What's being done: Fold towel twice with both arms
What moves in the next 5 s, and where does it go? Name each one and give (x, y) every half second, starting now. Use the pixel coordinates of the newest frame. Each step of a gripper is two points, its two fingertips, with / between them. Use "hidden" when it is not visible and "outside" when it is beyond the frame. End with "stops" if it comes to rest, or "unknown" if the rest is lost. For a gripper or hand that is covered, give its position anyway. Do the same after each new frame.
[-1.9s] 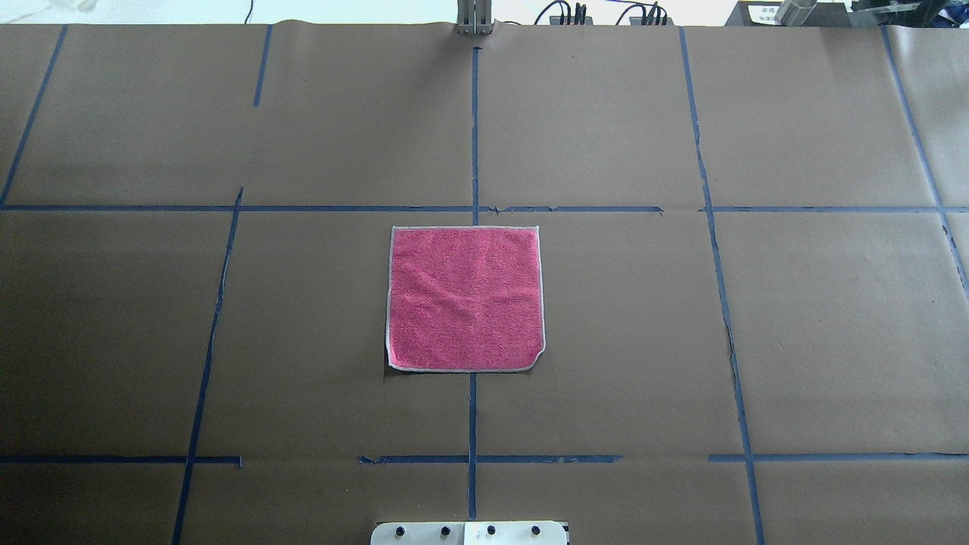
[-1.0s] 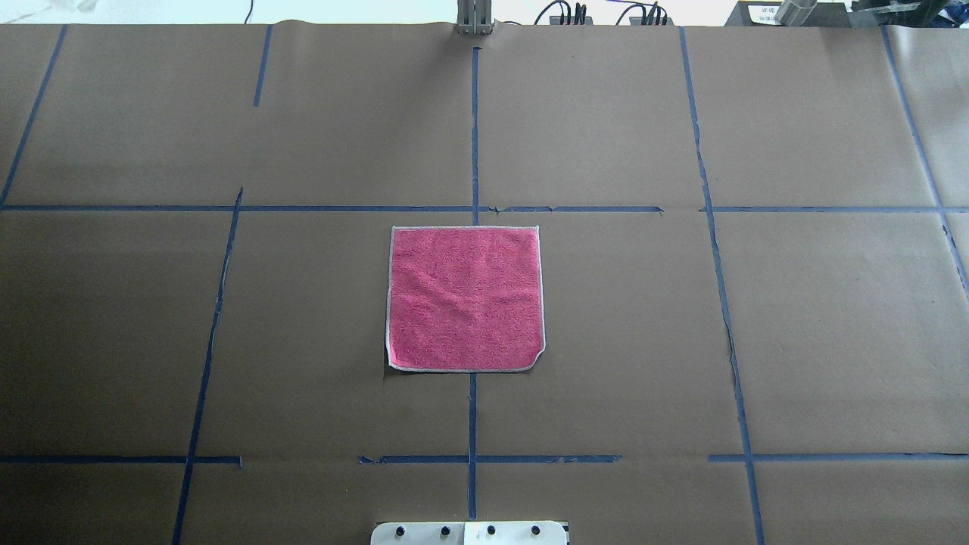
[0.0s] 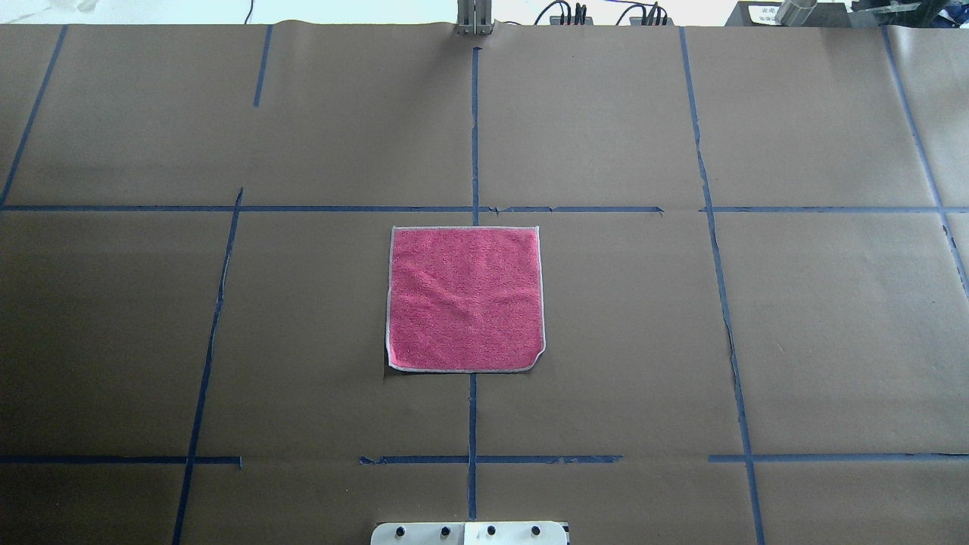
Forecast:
robot's left gripper: outside outside (109, 225)/(173, 211) (260, 278)/(321, 255) (341, 329)/(395, 302) (367, 354)/(410, 332) (376, 359)/(407, 342) (378, 360)/(404, 346) (382, 360)/(402, 350) (387, 362)/(399, 357) (394, 360)/(395, 360)
robot's right gripper: outside outside (899, 142)/(951, 144) (803, 139)/(855, 154) (748, 154)/(799, 177) (734, 162)/(785, 185) (733, 163)/(784, 185) (734, 163)/(784, 186) (734, 163)/(785, 186) (735, 164)/(785, 187) (726, 167)/(777, 188)

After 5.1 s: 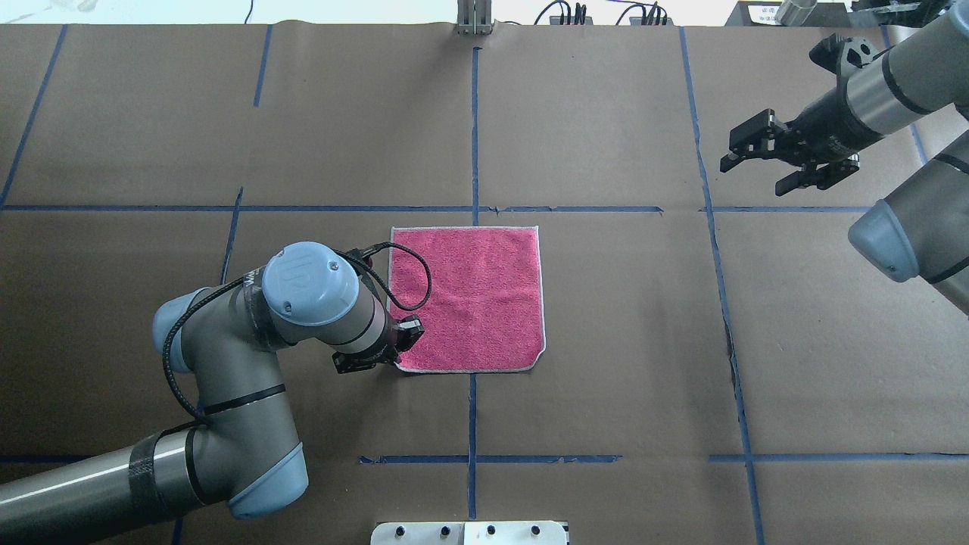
pink and gray towel: (466, 298) (466, 298) (466, 298) (466, 298) (466, 298) (466, 298) (466, 298) (466, 298) (466, 291) (466, 278) (466, 269)
robot's left gripper: (394, 360)/(395, 359) (395, 357)/(396, 357) (396, 356)/(397, 356) (397, 356)/(398, 355) (397, 356)/(398, 355) (397, 356)/(398, 355) (397, 356)/(398, 355) (400, 355)/(401, 355) (399, 344)/(400, 344) (392, 303)/(392, 302) (398, 286)/(399, 286)
robot's right gripper: (718, 170)/(769, 191) (613, 210)/(664, 235) (530, 276)/(580, 304) (506, 318)/(556, 346) (513, 337)/(559, 361) (528, 347)/(542, 355) (533, 352)/(536, 354) (532, 346)/(533, 346) (536, 329)/(537, 329) (542, 304)/(542, 304) (533, 265)/(533, 265)

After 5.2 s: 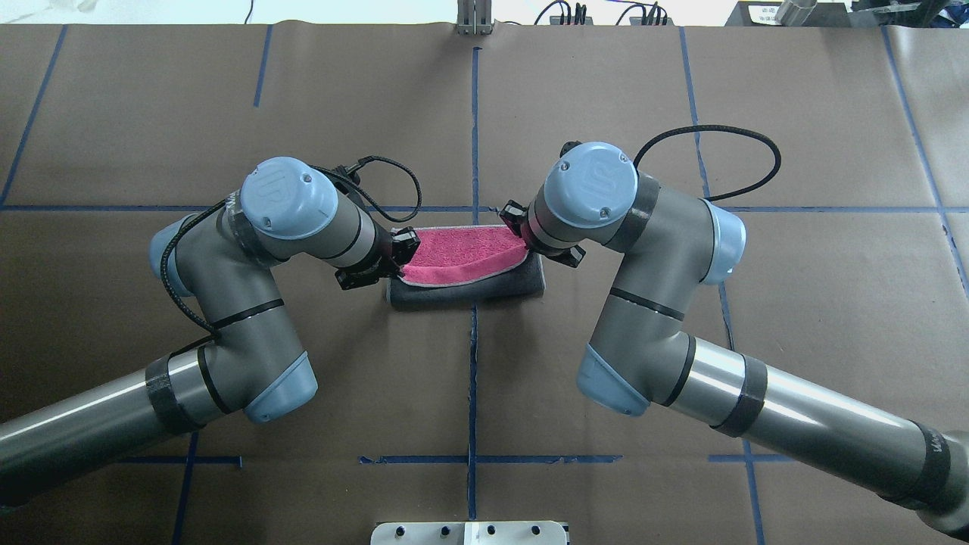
pink and gray towel: (466, 266) (466, 259) (470, 251) (474, 244) (474, 244) (474, 244) (474, 244) (474, 244) (474, 244) (483, 243) (493, 241)
robot's left gripper: (398, 276)/(399, 275) (396, 256)/(398, 255) (371, 224)/(400, 204) (362, 217)/(407, 187) (394, 254)/(437, 220) (407, 285)/(438, 254) (406, 299)/(433, 272) (399, 300)/(422, 278) (404, 296)/(418, 282) (416, 288)/(416, 288) (445, 276)/(446, 275)
robot's right gripper: (531, 248)/(531, 249) (529, 219)/(530, 220) (537, 184)/(543, 188) (542, 149)/(584, 176) (570, 130)/(617, 157) (614, 126)/(664, 150) (635, 127)/(686, 150) (637, 125)/(689, 148) (641, 127)/(692, 150) (644, 128)/(695, 151) (671, 135)/(724, 155)

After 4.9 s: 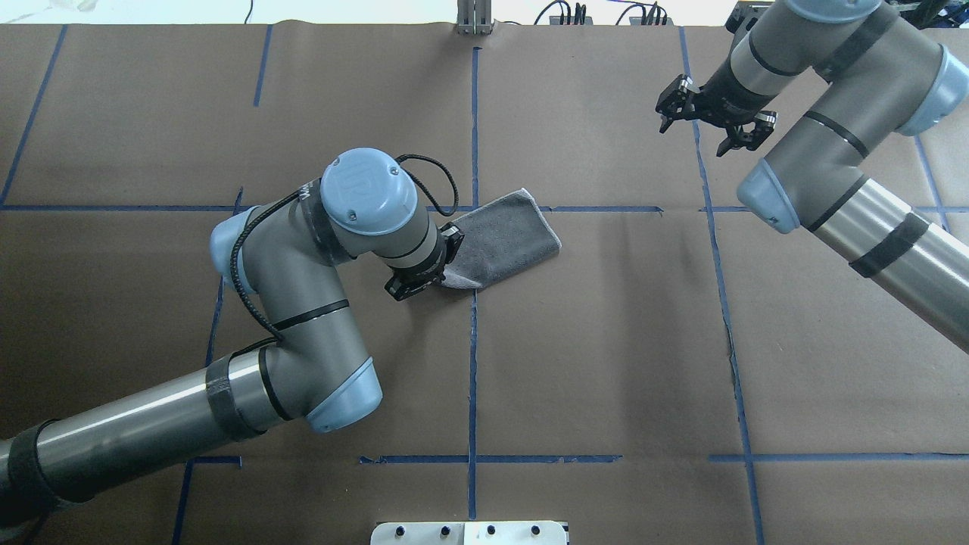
pink and gray towel: (491, 242) (501, 239) (512, 234) (521, 229) stops
robot's left gripper: (436, 280)/(437, 279) (491, 249)/(491, 249) (524, 220)/(525, 219) (549, 207)/(549, 207) (559, 208)/(559, 208) (561, 211)/(573, 199) (546, 213)/(585, 175) (473, 206)/(516, 169) (316, 203)/(372, 176) (88, 187)/(151, 173) outside
robot's right gripper: (663, 131)/(714, 152) (725, 145)/(779, 161) (769, 152)/(824, 164) (774, 155)/(829, 166) (775, 155)/(830, 167) (774, 155)/(829, 166) (776, 153)/(831, 164) (796, 148)/(852, 155) (901, 149)/(960, 143) outside outside

